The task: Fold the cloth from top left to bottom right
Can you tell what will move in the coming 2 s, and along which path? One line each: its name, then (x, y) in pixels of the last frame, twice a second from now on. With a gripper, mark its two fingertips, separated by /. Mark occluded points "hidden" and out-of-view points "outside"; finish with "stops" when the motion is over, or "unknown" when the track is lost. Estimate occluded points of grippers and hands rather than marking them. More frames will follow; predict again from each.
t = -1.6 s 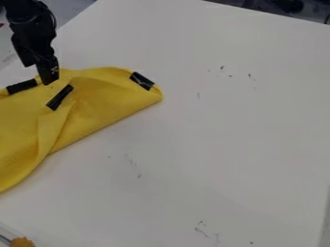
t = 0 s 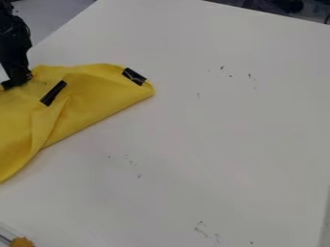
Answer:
yellow cloth with black tape: (57, 107) (55, 97) (60, 95) (70, 104) (70, 106)
black robot gripper: (22, 82)/(18, 79) (34, 56)/(30, 53) (51, 56)/(47, 53) (72, 92)/(68, 89) (80, 109)/(76, 105)

